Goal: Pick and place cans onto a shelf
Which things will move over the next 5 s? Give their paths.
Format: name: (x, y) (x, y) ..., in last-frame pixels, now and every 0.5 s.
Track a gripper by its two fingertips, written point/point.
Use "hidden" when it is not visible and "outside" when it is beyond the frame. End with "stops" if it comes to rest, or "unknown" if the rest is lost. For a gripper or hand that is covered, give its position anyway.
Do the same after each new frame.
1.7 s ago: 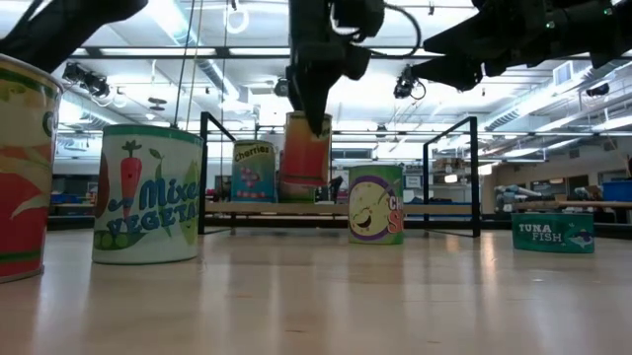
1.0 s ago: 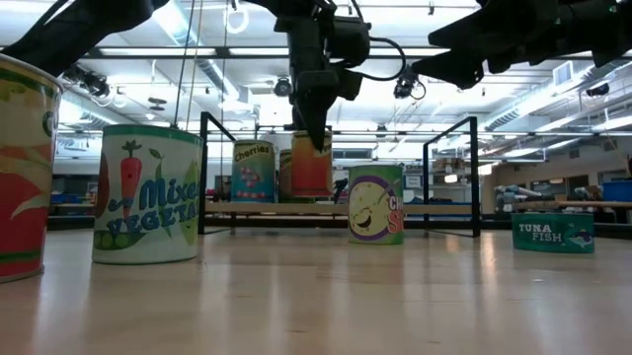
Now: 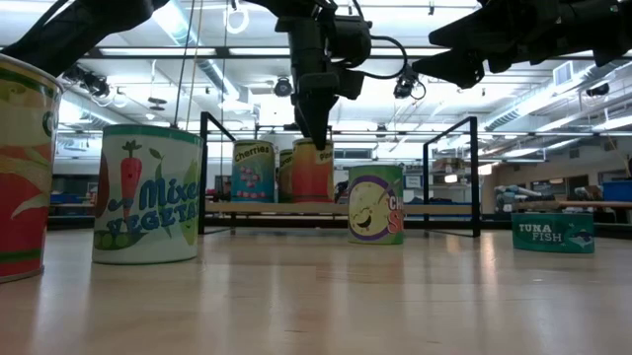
pineapple can: (312, 171) (312, 171) (312, 171) (309, 171) (306, 171) (304, 172) (302, 172) (299, 172) (295, 172) stops
robot's left gripper: (318, 154)/(323, 150) (312, 154)/(318, 151) (330, 141)/(336, 138) (342, 129)/(355, 136) (327, 140)/(339, 151) (301, 144)/(307, 158) (323, 139)/(331, 153) (311, 138)/(318, 155) (299, 135)/(302, 148) (257, 117)/(273, 90) outside

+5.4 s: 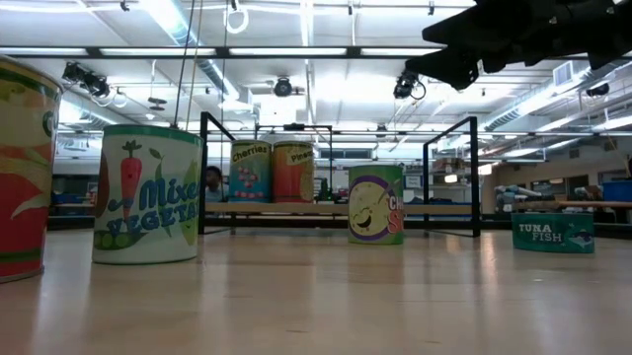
red and orange corn can: (2, 168) (10, 166) (18, 164) (38, 162) (107, 155) (223, 128) (352, 88) (356, 137) (360, 162) (355, 173) (352, 173)
robot's left gripper: outside outside (15, 181)/outside (58, 168)/outside (147, 155)/(117, 86) (220, 130)/(214, 66) (336, 90)/(363, 71) (345, 127)/(371, 120) (347, 162)/(371, 161) (344, 163)/(369, 163) (336, 164)/(362, 166)
robot's right gripper: (421, 37)/(405, 65) (421, 36)/(405, 64) (421, 36)/(405, 64) (421, 35)/(405, 65) (419, 38)/(405, 66) (418, 39)/(405, 67) (421, 51)/(419, 68) (424, 52)/(423, 67) (427, 48)/(424, 64) stops

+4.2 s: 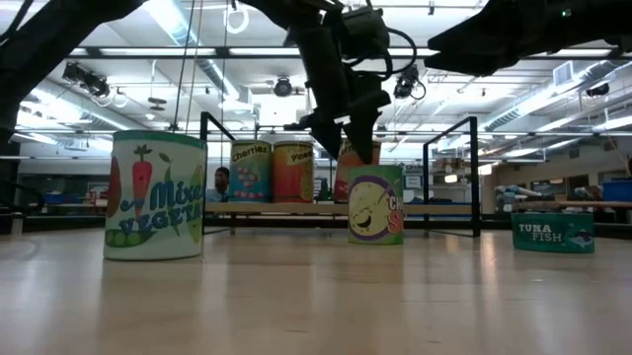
red and orange corn can: (357, 173) (354, 173) (351, 173) (349, 173) (347, 173) stops
robot's left gripper: (346, 163)/(370, 162) (342, 163)/(368, 164) (334, 165)/(360, 167) (334, 165)/(358, 168) (331, 166)/(353, 169) (328, 164)/(352, 170) (333, 158)/(357, 167) (349, 131)/(371, 137) (344, 124)/(366, 126) (313, 71)/(325, 63) (262, 48)/(264, 35)

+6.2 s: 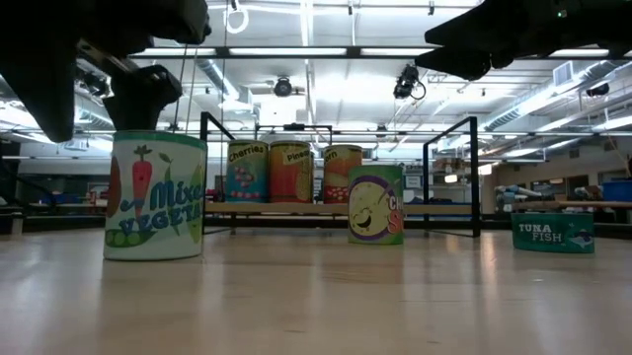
mixed vegetables can: (156, 195) (158, 195) (159, 195) (160, 195) (189, 190) (257, 176) (324, 162) (353, 162) (346, 168) stops
robot's left gripper: (141, 164)/(66, 140) (150, 166)/(115, 132) (163, 162)/(135, 130) (175, 184)/(146, 176) (220, 181)/(215, 178) (316, 141)/(331, 139) (348, 145)/(366, 145) (344, 161)/(362, 166) (340, 166)/(361, 168) (334, 172)/(354, 173) (341, 169)/(363, 169)

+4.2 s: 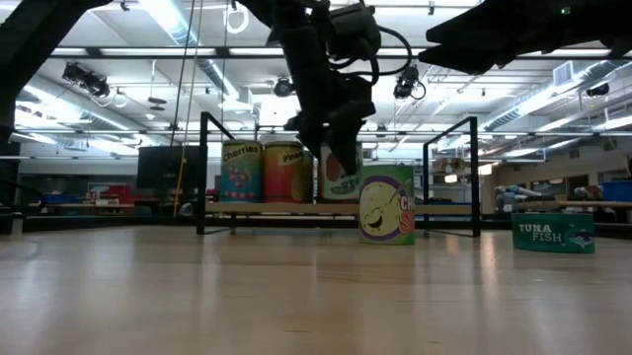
robot's left gripper: (332, 170)/(351, 173) (334, 172)/(356, 173) (341, 169)/(363, 170) (339, 170)/(362, 170) (339, 172)/(361, 171) (339, 170)/(368, 168) (349, 160)/(372, 161) (346, 127)/(361, 147) (330, 100)/(345, 113) (289, 125)/(298, 135) (253, 108)/(257, 111)
robot's right gripper: (425, 38)/(418, 57) (426, 38)/(418, 57) (426, 37)/(418, 56) (426, 37)/(418, 56) (426, 37)/(418, 57) (426, 37)/(418, 57) (426, 37)/(418, 56) (427, 37)/(418, 56) (428, 74)/(418, 87) (391, 121)/(386, 123) (366, 173)/(368, 165)

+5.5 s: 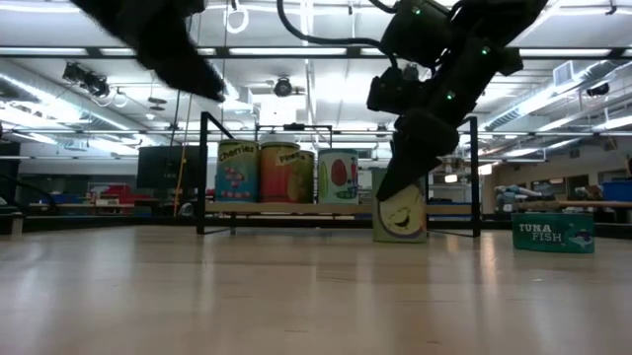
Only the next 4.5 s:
green soup can with smiling face: (399, 205) (390, 181) (385, 171) (387, 176) stops
tuna fish can: (553, 233) (553, 233) (553, 233) (553, 233) (553, 233) (553, 233) (553, 233) (553, 233) (556, 233) (521, 214)
robot's left gripper: (226, 99)/(229, 85) (212, 109)/(206, 86) (189, 117)/(175, 86) (173, 117)/(158, 86) stops
robot's right gripper: (378, 196)/(379, 191) (372, 150)/(375, 149) (365, 163)/(369, 161) (359, 161)/(366, 159) (378, 154)/(379, 144) (383, 159)/(385, 145) (406, 150)/(398, 152) (512, 194)/(479, 194) (562, 243)/(520, 224) (565, 239)/(530, 227)

